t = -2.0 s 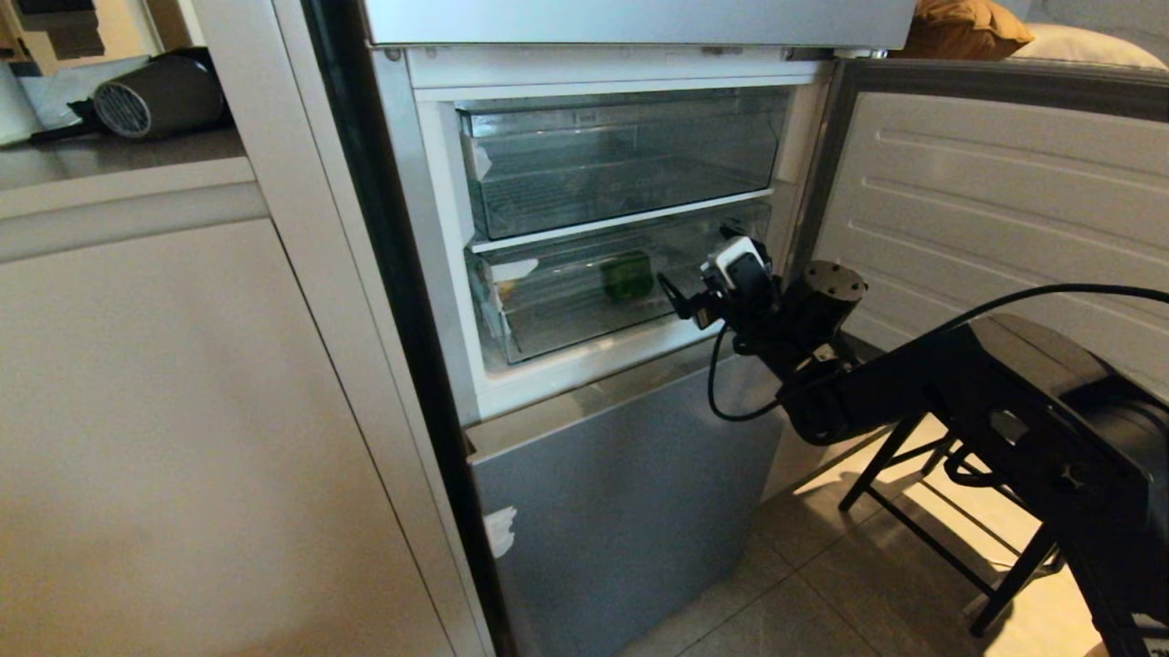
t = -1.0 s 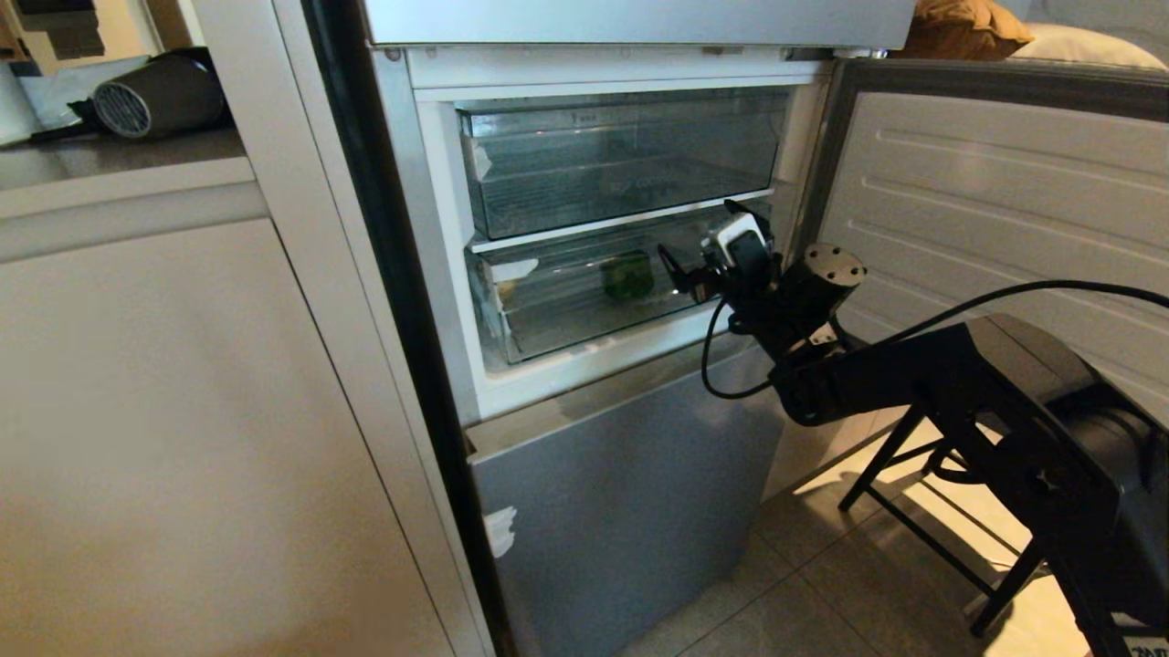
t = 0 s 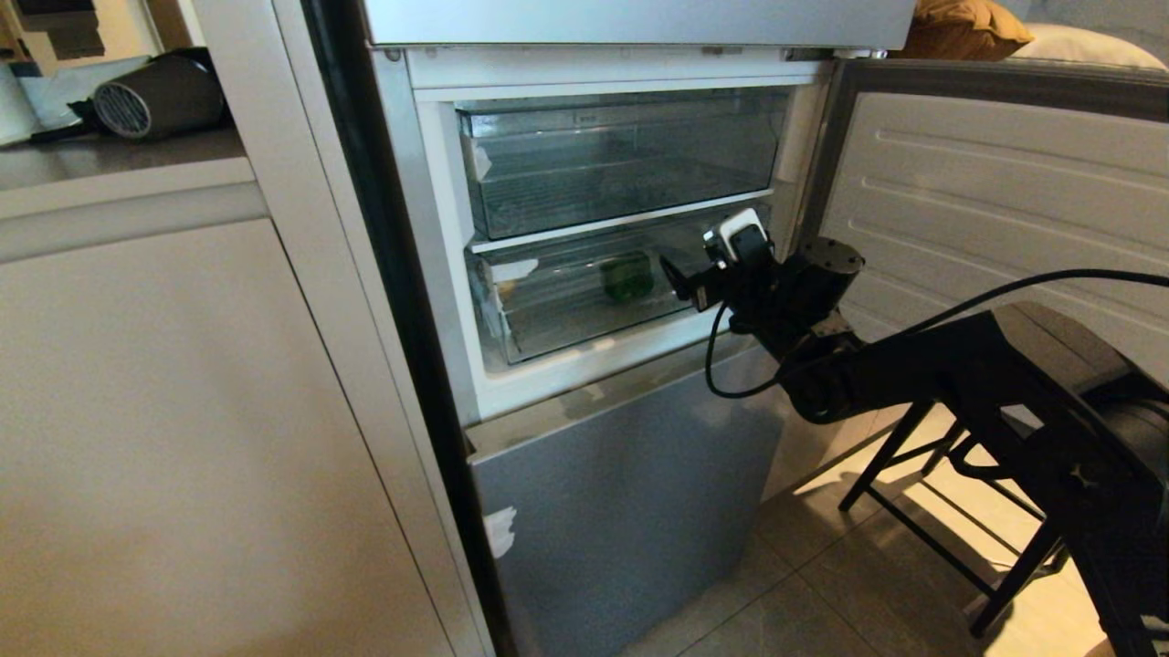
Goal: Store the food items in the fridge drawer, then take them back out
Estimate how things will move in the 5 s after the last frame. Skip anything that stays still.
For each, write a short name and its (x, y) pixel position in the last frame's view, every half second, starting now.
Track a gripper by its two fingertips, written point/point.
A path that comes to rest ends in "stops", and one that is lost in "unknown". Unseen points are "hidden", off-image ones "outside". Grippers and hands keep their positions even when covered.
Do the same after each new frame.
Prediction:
robot's right gripper: (665, 251)/(732, 212) (665, 245)/(732, 206) (663, 238)/(730, 200) (660, 242)/(726, 204) (662, 247)/(726, 209) (665, 239)/(731, 202) (666, 233)/(733, 195) (662, 226)/(732, 187) (669, 245)/(738, 203) (691, 248)/(766, 202) (690, 248)/(765, 203)

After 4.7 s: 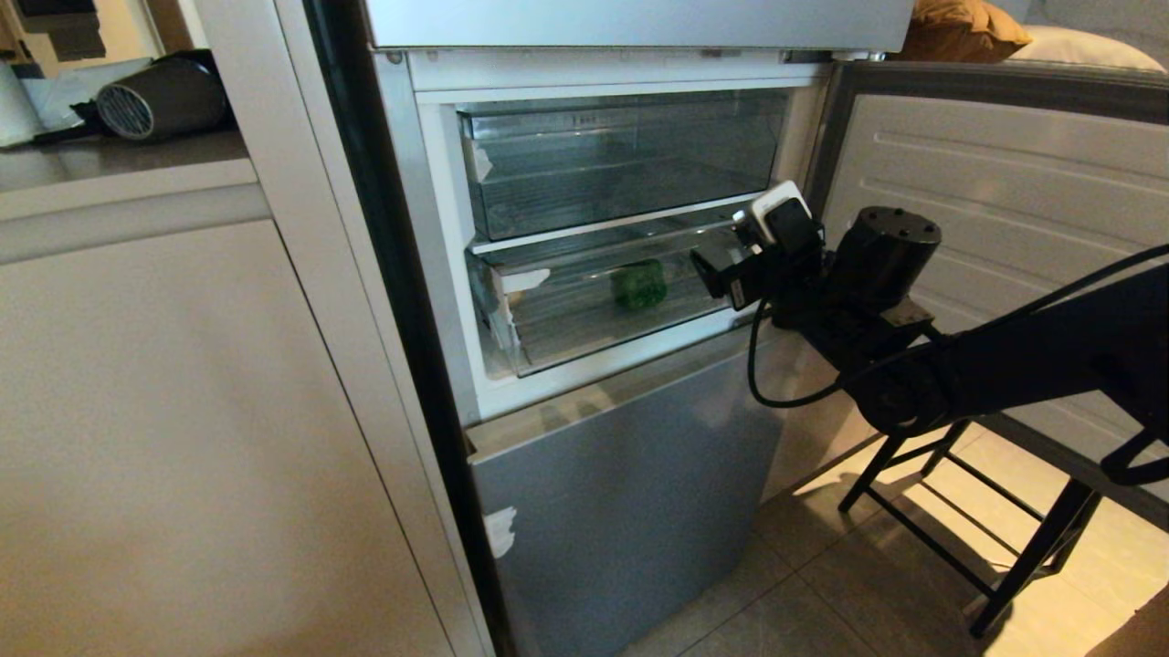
robot's right gripper: (696, 245)/(773, 198) (686, 250)/(759, 206) (680, 255)/(750, 213) (679, 254)/(747, 214) (680, 248)/(748, 208) (679, 243)/(748, 203) (684, 245)/(754, 204) (703, 246)/(778, 202) (704, 249)/(780, 204) (690, 253)/(761, 212) (686, 250)/(755, 211)

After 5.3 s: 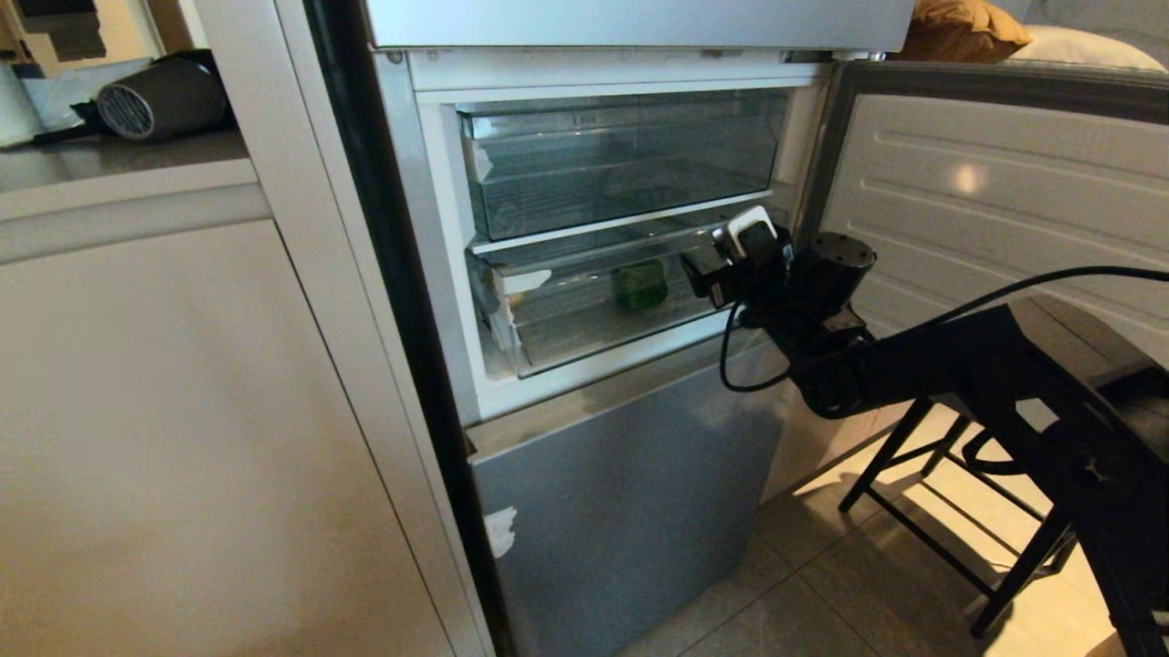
green bell pepper: (637, 285) (641, 287) (645, 290) (652, 294) (661, 300) stops
robot's right gripper: (686, 248)/(755, 209) (686, 240)/(755, 201) (687, 238)/(757, 199) (699, 249)/(771, 207) (729, 258)/(808, 208) (756, 209)/(850, 157) (736, 154)/(819, 139) (701, 209)/(771, 202) (685, 244)/(749, 226) (708, 251)/(776, 231) (796, 241)/(876, 223)

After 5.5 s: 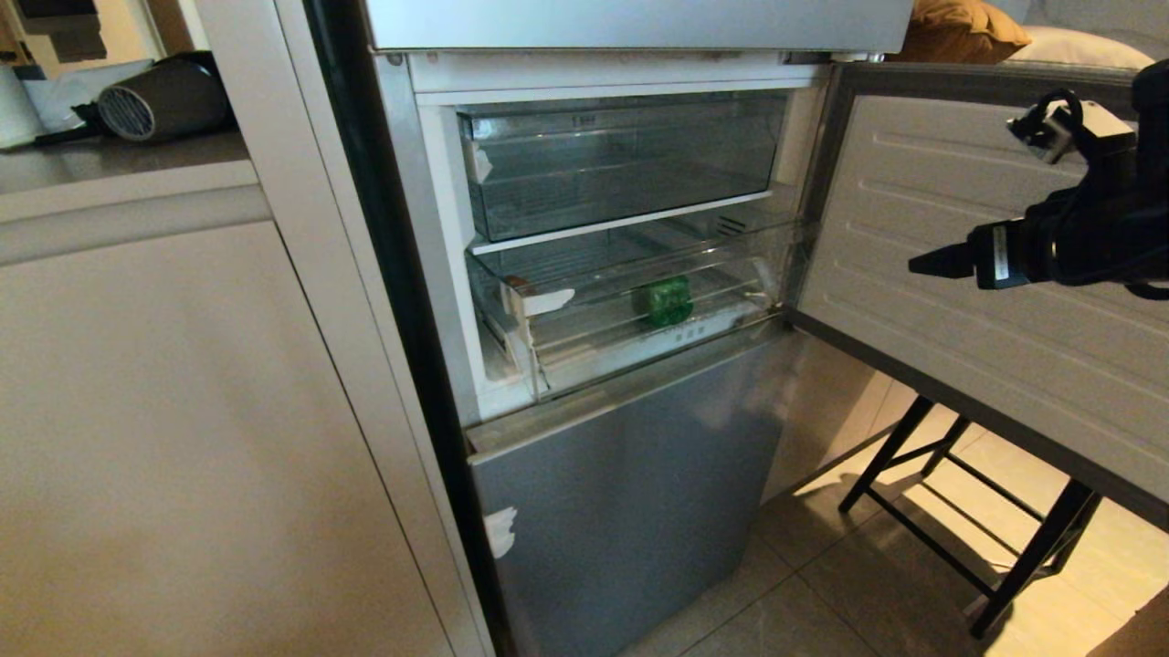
clear plastic fridge drawer: (641, 301) (641, 301) (641, 301) (641, 301) (640, 307) (639, 326) (637, 360) (635, 393) (634, 410) (634, 422) (634, 425)
green bell pepper: (663, 301) (663, 301) (663, 301) (663, 301) (662, 307) (661, 324) (657, 359) (654, 392) (652, 408) (651, 420) (650, 423)
golden croissant: (522, 297) (522, 297) (522, 297) (522, 297) (522, 303) (523, 321) (527, 357) (530, 392) (533, 410) (533, 422) (533, 425)
fridge door with white ribbed lining: (1012, 252) (1014, 248) (1016, 246) (1016, 246) (1014, 257) (1008, 291) (997, 347) (986, 401) (981, 427) (977, 444) (975, 449)
robot's right gripper: (915, 254)/(1013, 239) (963, 251)/(1070, 239) (938, 249)/(1041, 236) (899, 281)/(997, 266) (1024, 362)/(1137, 354) (1095, 516)/outside (1097, 541)/outside (1088, 559)/outside (1096, 569)/outside (1134, 559)/(1136, 558) (1076, 546)/(1078, 546)

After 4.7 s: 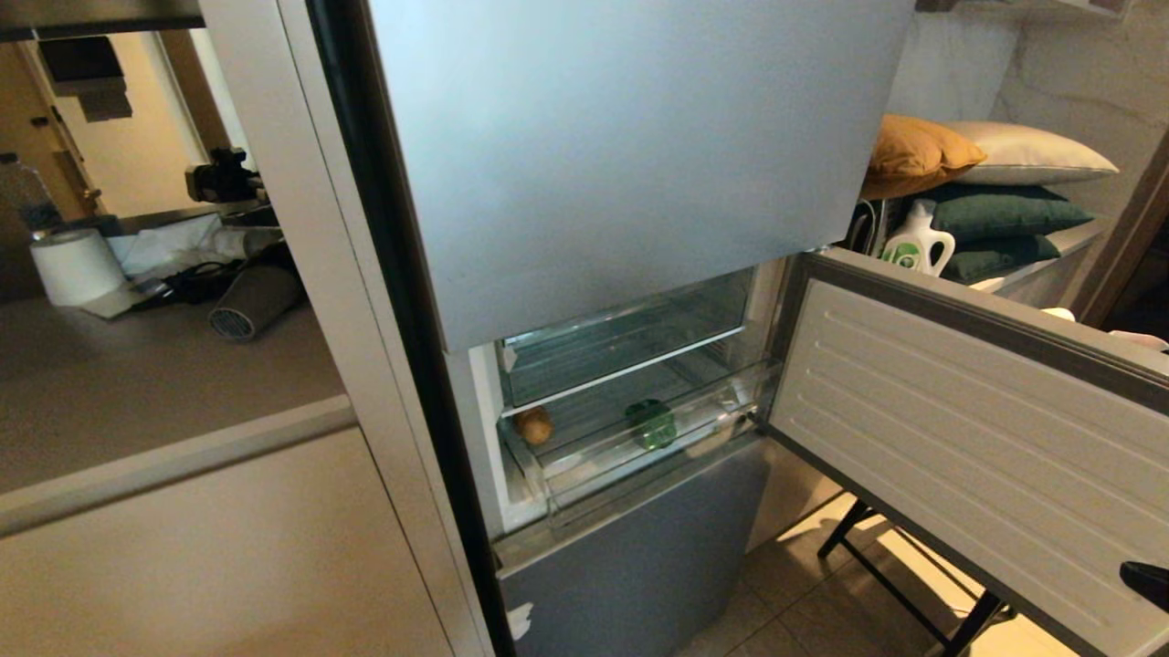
robot's right gripper: (1130, 560)/(1132, 560) (1022, 521)/(1024, 520) (890, 434)/(892, 433) (796, 384)/(797, 384) (730, 382)/(731, 381) (708, 372)/(709, 372) (694, 375)/(695, 375) (686, 370)/(687, 369) (683, 372)/(684, 372) (683, 379)/(684, 379) (691, 389)/(692, 389)

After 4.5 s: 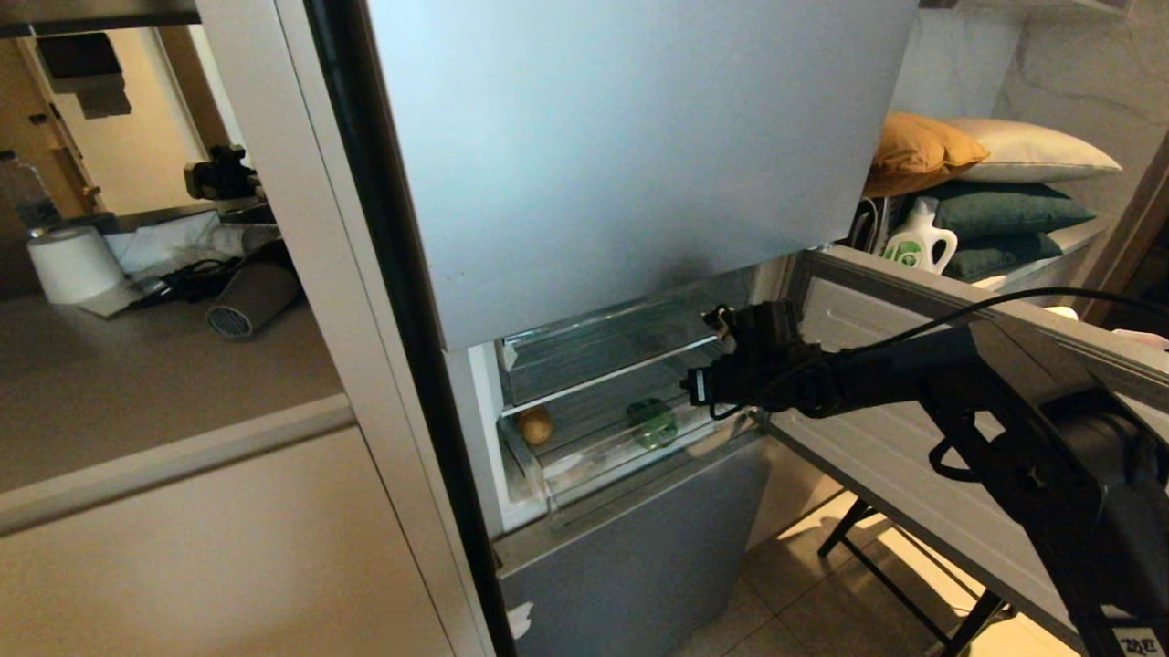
clear plastic fridge drawer: (634, 425) (638, 431) (641, 438) (645, 444) (651, 451) (657, 458) (662, 464) stops
green bell pepper: (650, 423) (658, 431) (666, 438) (675, 446) (684, 454) (693, 463) (700, 469) (701, 471) stops
golden croissant: (533, 425) (538, 432) (543, 439) (548, 446) (554, 454) (560, 463) (565, 469) (566, 471) stops
robot's right gripper: (683, 378)/(684, 378) (690, 388)/(691, 388) (712, 399)/(713, 399) (703, 388)/(704, 388) (702, 402)/(704, 402) (719, 423)/(720, 423) (720, 417)/(721, 417) (731, 436)/(733, 436) (731, 437)/(733, 437) (705, 440)/(729, 433) (683, 451)/(727, 435)

